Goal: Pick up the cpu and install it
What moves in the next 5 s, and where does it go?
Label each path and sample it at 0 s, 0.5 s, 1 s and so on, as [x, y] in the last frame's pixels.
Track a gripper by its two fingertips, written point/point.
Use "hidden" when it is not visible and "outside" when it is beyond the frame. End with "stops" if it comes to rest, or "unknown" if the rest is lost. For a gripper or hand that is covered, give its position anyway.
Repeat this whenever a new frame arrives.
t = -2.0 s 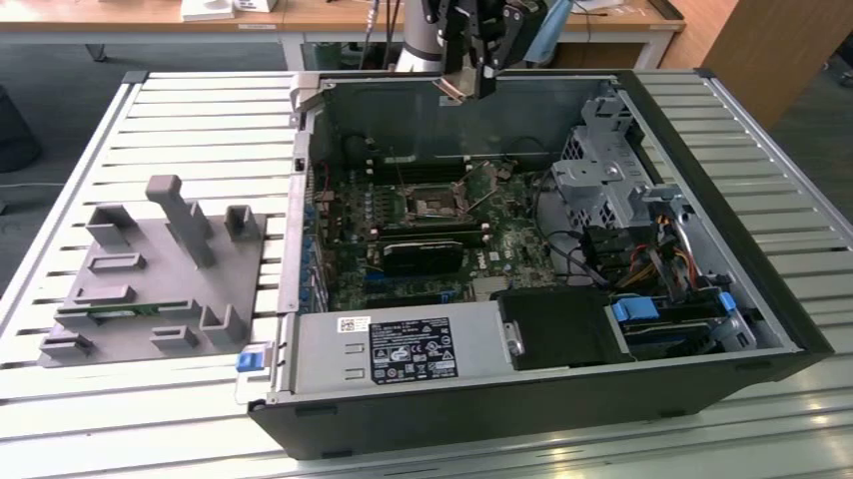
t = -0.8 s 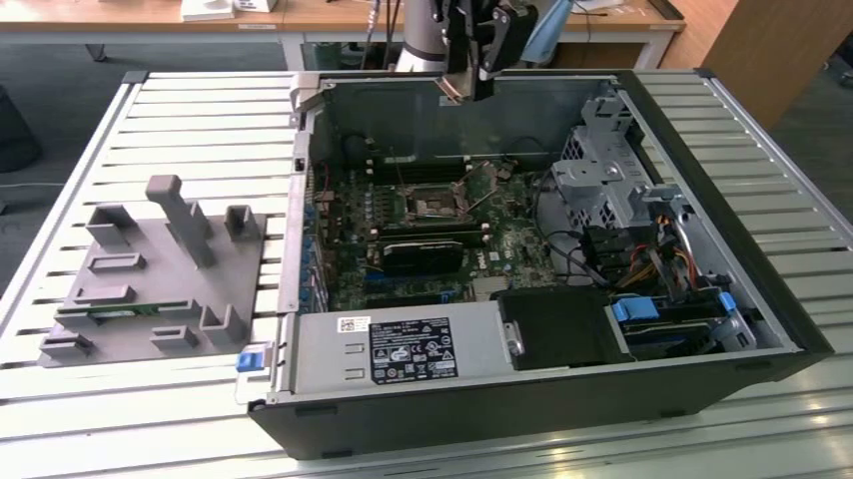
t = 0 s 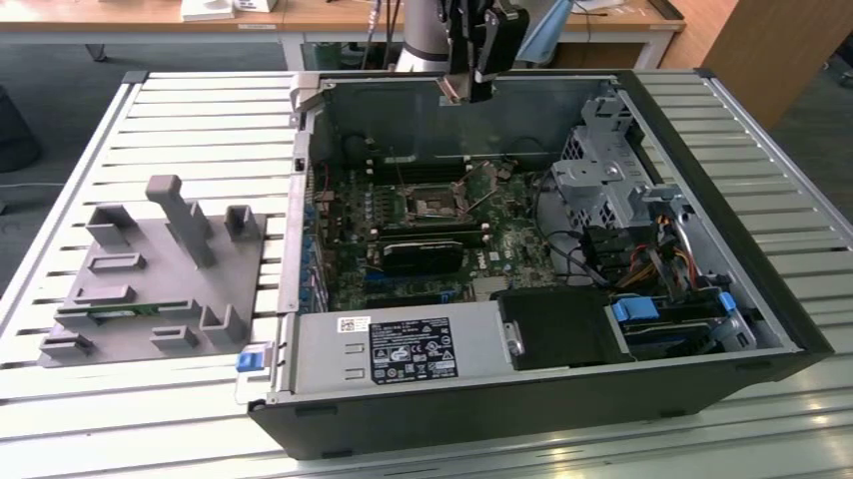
silver square CPU: [465, 87] [465, 87] [465, 88] [465, 90] [465, 93] [465, 97] [464, 102] [464, 105] [463, 107] [461, 110] [458, 113]
gripper: [477, 112]/[461, 88] [476, 114]/[462, 89] [474, 115]/[464, 90] [471, 116]/[463, 91] [471, 119]/[463, 94] [470, 124]/[462, 98] [470, 127]/[462, 101] [469, 130]/[461, 104] [469, 132]/[461, 106] [467, 135]/[460, 109] [463, 139]/[457, 113]

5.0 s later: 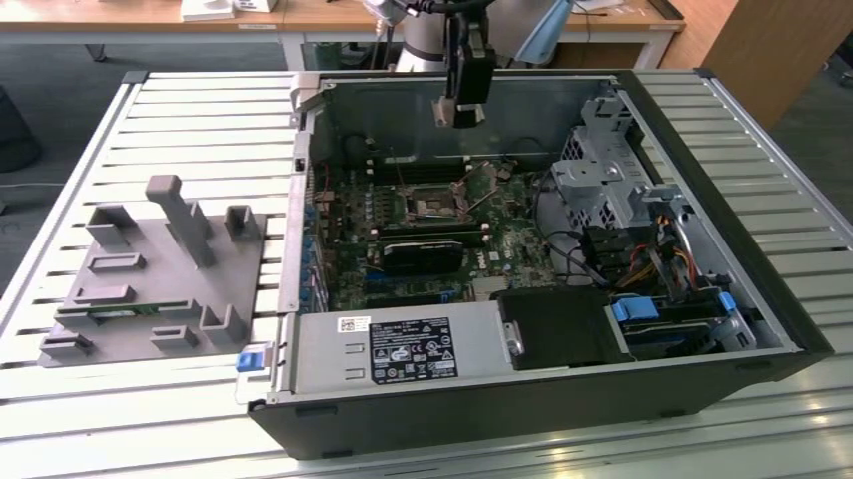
silver square CPU: [458, 113] [457, 119] [457, 123] [457, 125] [457, 127] [457, 128] [456, 130] stops
gripper: [463, 139]/[457, 113] [462, 144]/[456, 119] [461, 148]/[455, 123] [462, 150]/[454, 125] [462, 152]/[454, 126] [462, 153]/[454, 127] [461, 154]/[454, 129] stops

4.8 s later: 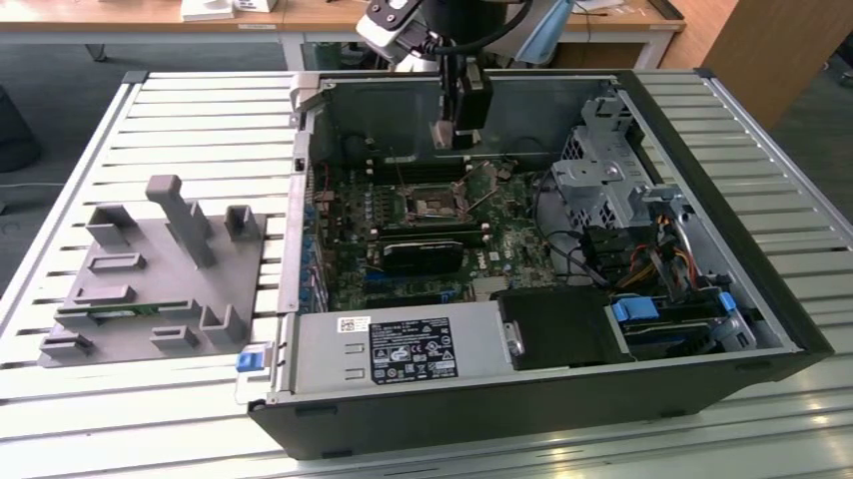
silver square CPU: [456, 134] [455, 137] [455, 139] [454, 141] [454, 145] [453, 148] [452, 151] [452, 154] stops
gripper: [461, 159]/[453, 134] [461, 160]/[453, 135] [460, 163]/[453, 137] [460, 165]/[452, 139] [460, 168]/[452, 142] [459, 172]/[452, 147] [458, 176]/[451, 151] [457, 178]/[450, 153] stops

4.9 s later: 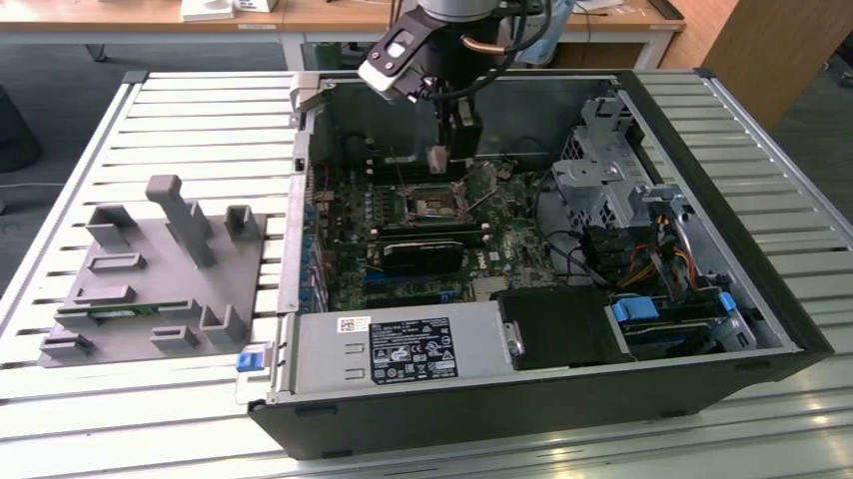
silver square CPU: [449, 160] [447, 161] [446, 161] [444, 162] [440, 164] [440, 167] [440, 170] stops
gripper: [455, 182]/[448, 158] [453, 181]/[446, 156] [451, 182]/[445, 158] [449, 184]/[443, 160] [444, 185]/[438, 162] [443, 190]/[437, 167] [443, 192]/[437, 169] stops

